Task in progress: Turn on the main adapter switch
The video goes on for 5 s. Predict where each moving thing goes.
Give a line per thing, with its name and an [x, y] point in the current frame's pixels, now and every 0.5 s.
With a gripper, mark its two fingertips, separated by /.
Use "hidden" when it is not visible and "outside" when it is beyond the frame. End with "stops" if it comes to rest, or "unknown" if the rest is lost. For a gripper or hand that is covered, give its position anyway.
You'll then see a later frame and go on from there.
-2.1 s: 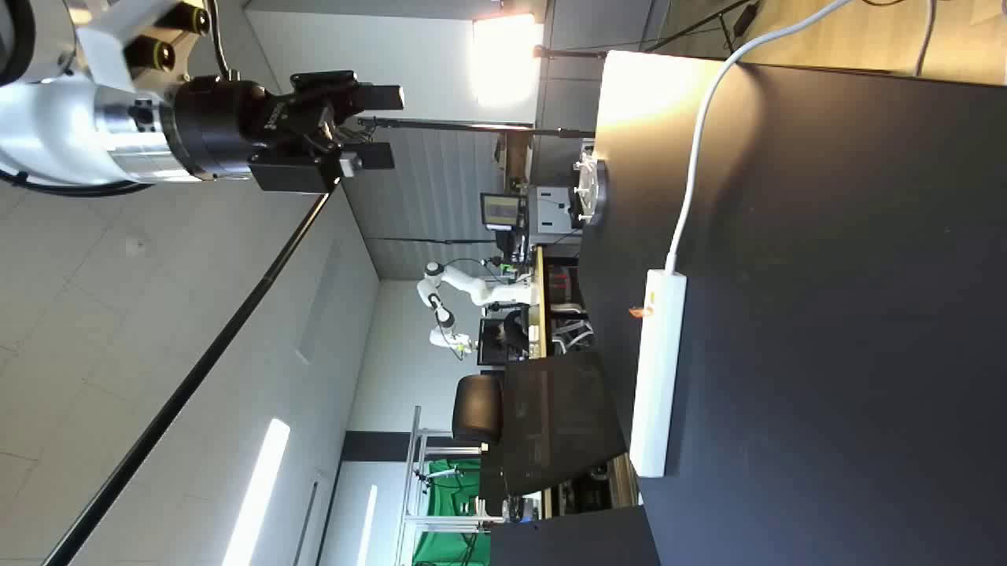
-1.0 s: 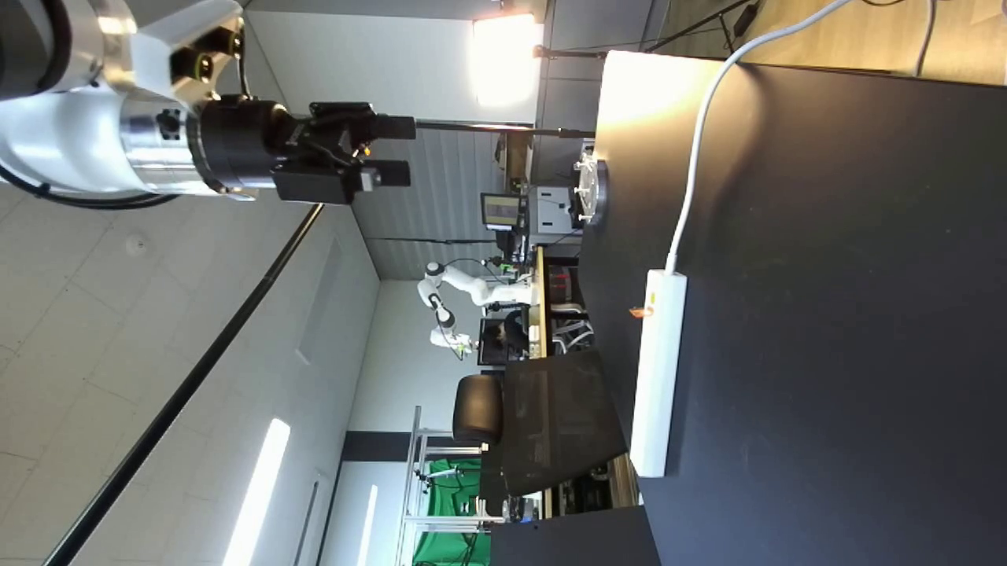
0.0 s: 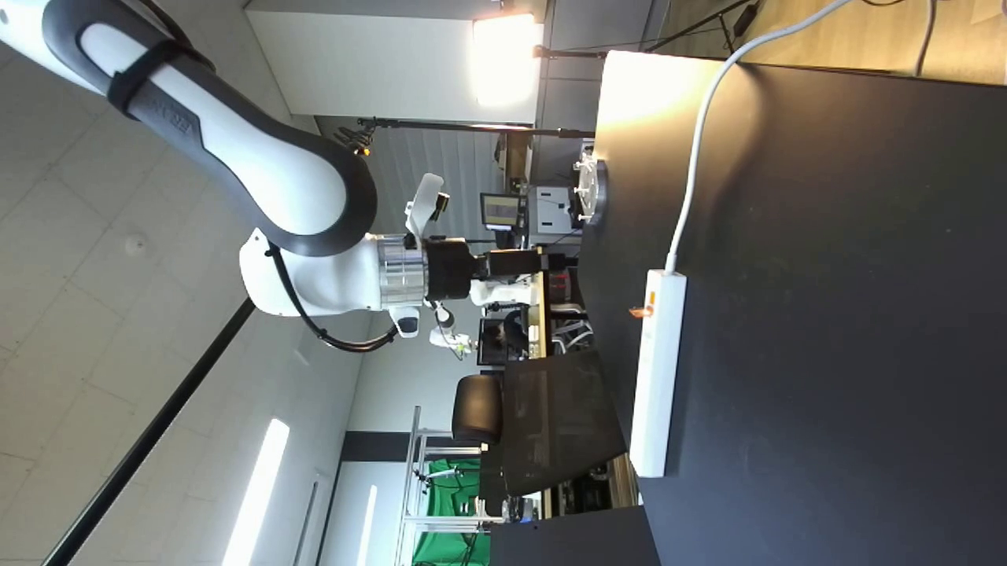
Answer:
gripper: [563, 261]/[557, 261] [572, 263]/[565, 263] [580, 265]/[574, 265] [588, 270]/[582, 270] [596, 281]/[590, 282] [606, 289]/[600, 290] [622, 289]/[616, 289] [634, 294]/[627, 294] [642, 299]/[635, 299] [650, 304]/[643, 304] [652, 305]/[645, 305]

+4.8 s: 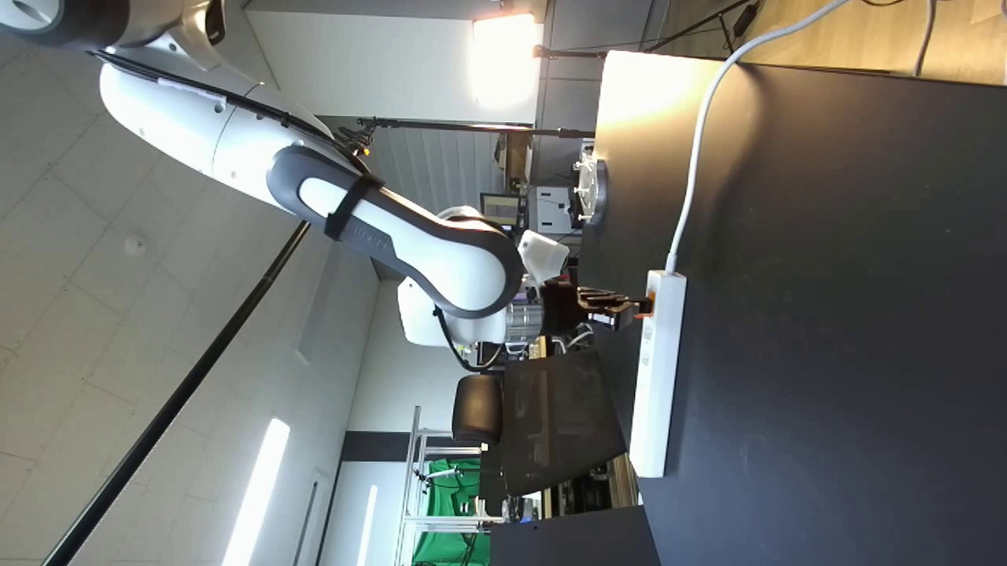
gripper: [651, 305]/[645, 305] [652, 305]/[646, 305] [653, 305]/[647, 305] [651, 302]/[645, 303] [641, 294]/[635, 295] [621, 286]/[615, 288] [626, 276]/[620, 279] [629, 276]/[623, 280] [641, 290]/[635, 290] [652, 293]/[645, 293] [655, 294]/[648, 294]

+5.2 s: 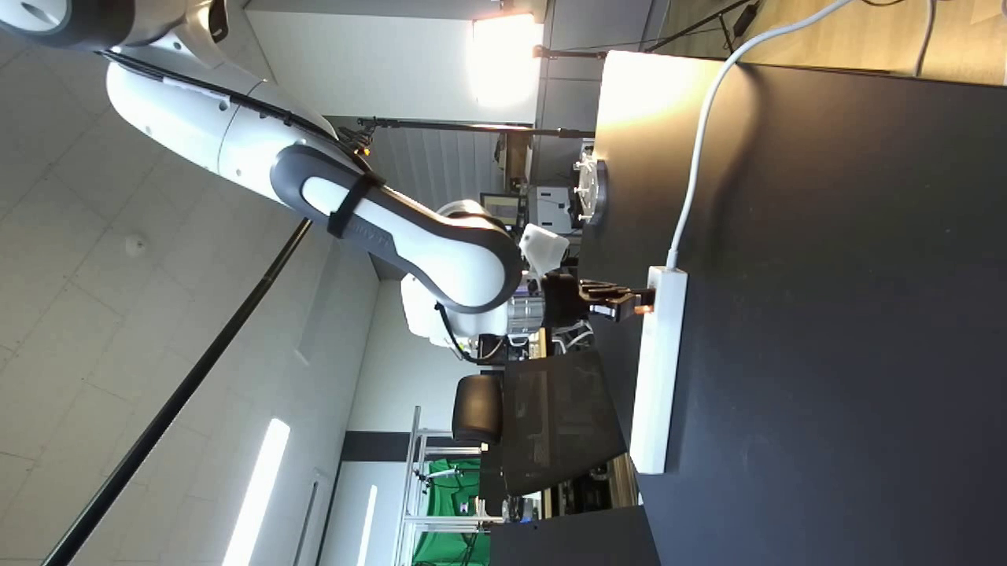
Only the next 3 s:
gripper: [655, 296]/[648, 296] [653, 294]/[647, 294] [650, 292]/[644, 292] [648, 291]/[642, 291] [636, 289]/[630, 289] [568, 294]/[563, 294] [555, 273]/[550, 275]

